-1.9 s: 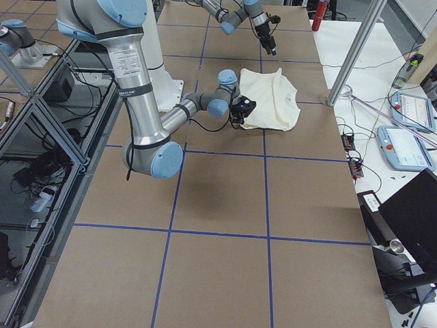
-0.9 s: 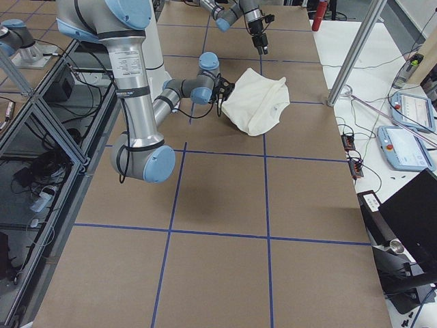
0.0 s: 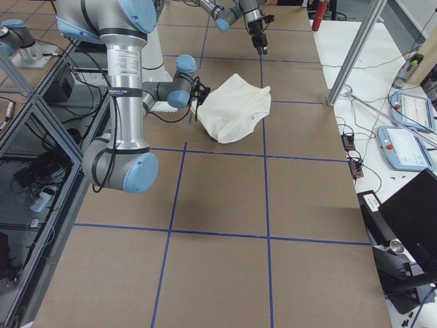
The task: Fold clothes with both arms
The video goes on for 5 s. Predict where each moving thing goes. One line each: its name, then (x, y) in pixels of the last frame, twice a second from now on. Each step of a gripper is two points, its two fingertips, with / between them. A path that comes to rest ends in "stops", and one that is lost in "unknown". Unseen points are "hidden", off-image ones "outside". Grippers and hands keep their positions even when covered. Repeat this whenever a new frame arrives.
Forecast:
cream cloth garment: (234, 109) (216, 114) (214, 115) (211, 115) (210, 116) (210, 116) (210, 116) (225, 108) (238, 102) (243, 102) (244, 102)
robot's left gripper: (261, 55)/(265, 55) (256, 58)/(261, 57) (238, 64)/(244, 65) (220, 72)/(226, 75) (215, 75)/(221, 80) (217, 78)/(222, 83) (220, 81)/(220, 82) (231, 75)/(231, 76) (267, 71)/(267, 71) (284, 78)/(285, 79) (273, 70)/(278, 72)
robot's right gripper: (190, 105)/(189, 105) (169, 107)/(169, 107) (167, 107)/(164, 111) (195, 106)/(186, 119) (215, 108)/(207, 122) (217, 109)/(210, 123) (217, 108)/(210, 122) (218, 108)/(210, 122) (219, 103)/(211, 117) (220, 96)/(213, 110) (223, 92)/(217, 105)

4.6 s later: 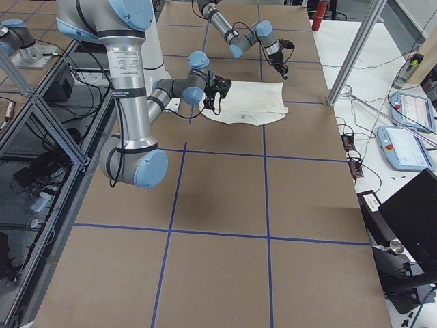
robot's left gripper: (284, 78)/(286, 79) (271, 68)/(275, 69) (265, 63)/(269, 63) (263, 61)/(267, 62) stops
robot's right gripper: (221, 95)/(214, 109) (222, 91)/(217, 104) (217, 96)/(218, 106) (214, 100)/(217, 108) (211, 105)/(214, 113) (211, 104)/(214, 111) (209, 112)/(213, 119) (207, 119)/(211, 126) (211, 105)/(207, 115) stops

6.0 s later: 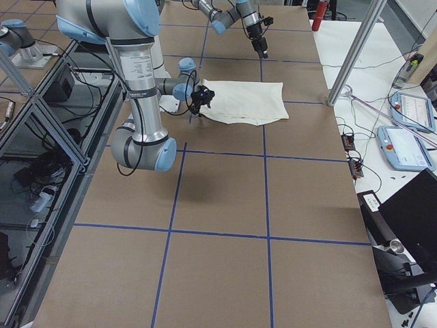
robot's left gripper: (262, 59)/(266, 58) (262, 58)/(266, 58) (260, 59)/(264, 59) (232, 70)/(237, 71) (211, 75)/(216, 78) (205, 77)/(210, 80) (201, 80)/(205, 83) (201, 81)/(204, 83) (202, 81)/(205, 83) (204, 80)/(204, 80) (201, 68)/(201, 68)
robot's right gripper: (209, 109)/(200, 117) (206, 112)/(203, 114) (205, 109)/(204, 109) (204, 107)/(204, 107) stops

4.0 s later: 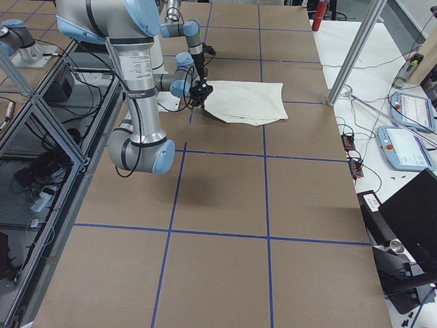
cream cloth garment: (244, 101) (241, 100) (237, 99) (234, 98) (236, 99) (242, 101) (246, 101) (247, 102) (249, 102) (251, 102) (253, 102)
robot's left gripper: (202, 81)/(205, 83) (204, 80)/(204, 80) (201, 68)/(201, 68) (197, 67)/(197, 67) (214, 62)/(214, 62) (231, 63)/(231, 63) (245, 69)/(245, 69) (257, 71)/(257, 71) (262, 75)/(262, 75) (271, 70)/(272, 71) (269, 67)/(272, 68)
robot's right gripper: (203, 108)/(203, 108) (203, 108)/(203, 108) (202, 106)/(201, 106) (192, 95)/(192, 95) (207, 92)/(207, 92) (227, 92)/(227, 92) (245, 95)/(245, 95) (258, 100)/(258, 100) (263, 104)/(262, 104) (271, 109)/(270, 110) (282, 100)/(273, 110)

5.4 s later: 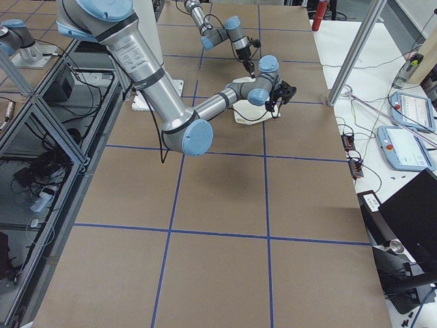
robot's left gripper: (254, 78)/(254, 79) (248, 84)/(248, 84) (248, 81)/(248, 81) (250, 67)/(250, 67) (256, 42)/(256, 42) (259, 16)/(259, 16) outside outside outside outside outside
robot's right gripper: (284, 98)/(273, 111) (283, 98)/(273, 111) (283, 98)/(273, 111) (283, 104)/(273, 117) (284, 127)/(277, 143) (283, 159)/(280, 180) (280, 169)/(281, 190) (270, 174)/(274, 196) (259, 181)/(263, 203) (255, 186)/(259, 207) (254, 186)/(258, 208)

